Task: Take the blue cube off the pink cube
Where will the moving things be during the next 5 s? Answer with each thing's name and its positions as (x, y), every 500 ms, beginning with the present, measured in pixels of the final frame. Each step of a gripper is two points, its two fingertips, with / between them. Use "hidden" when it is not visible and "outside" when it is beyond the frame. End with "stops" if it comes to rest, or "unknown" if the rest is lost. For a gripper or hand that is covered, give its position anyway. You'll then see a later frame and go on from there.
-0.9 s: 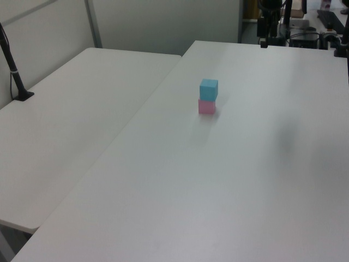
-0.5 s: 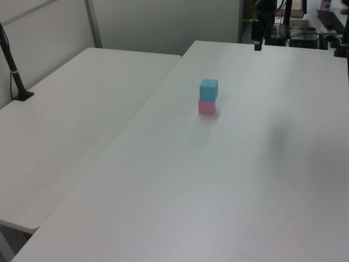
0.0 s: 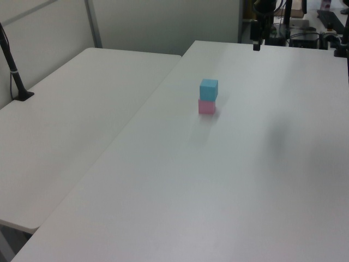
blue cube: (209, 90) (209, 90) (209, 90) (209, 90) (209, 90) (207, 79) (211, 84) (211, 114) (207, 142) (206, 147) (206, 146)
gripper: (265, 39)/(257, 50) (257, 38)/(248, 48) (232, 48)/(222, 58) (216, 74)/(208, 85) (208, 84)/(201, 94) (205, 72)/(200, 79) (208, 79)/(203, 85) (207, 110)/(202, 117) (202, 140)/(196, 148) (207, 133)/(196, 146) (230, 78)/(218, 89)

